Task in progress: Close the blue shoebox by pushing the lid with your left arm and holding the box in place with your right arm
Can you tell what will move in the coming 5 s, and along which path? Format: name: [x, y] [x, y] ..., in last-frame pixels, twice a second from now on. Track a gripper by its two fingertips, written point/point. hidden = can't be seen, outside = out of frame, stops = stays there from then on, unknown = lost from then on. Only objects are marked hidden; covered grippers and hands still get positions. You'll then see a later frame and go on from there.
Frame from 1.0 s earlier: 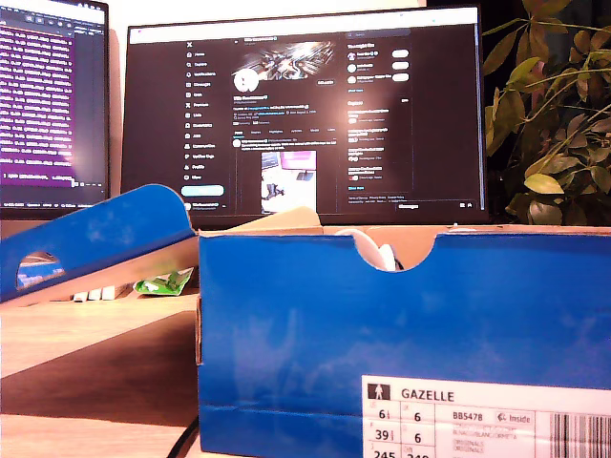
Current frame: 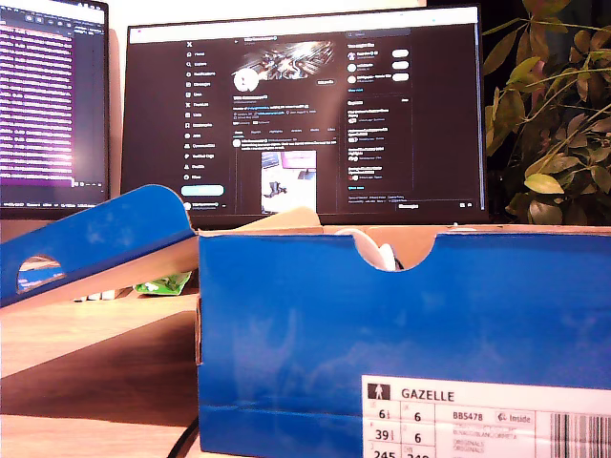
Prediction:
blue shoebox lid: [103, 248] [103, 248] [103, 247] [103, 247] [105, 238] [117, 200] [183, 170] [331, 153] [420, 179] [420, 241] [420, 256]
left gripper: outside outside outside outside outside outside outside outside [189, 44]/[275, 10] [148, 62]/[231, 34] [158, 50]/[193, 49]
right gripper: outside outside outside outside outside outside [534, 266]/[558, 271] [519, 264]/[543, 269] [503, 249]/[529, 256] [497, 216]/[524, 225] [506, 196]/[530, 205]

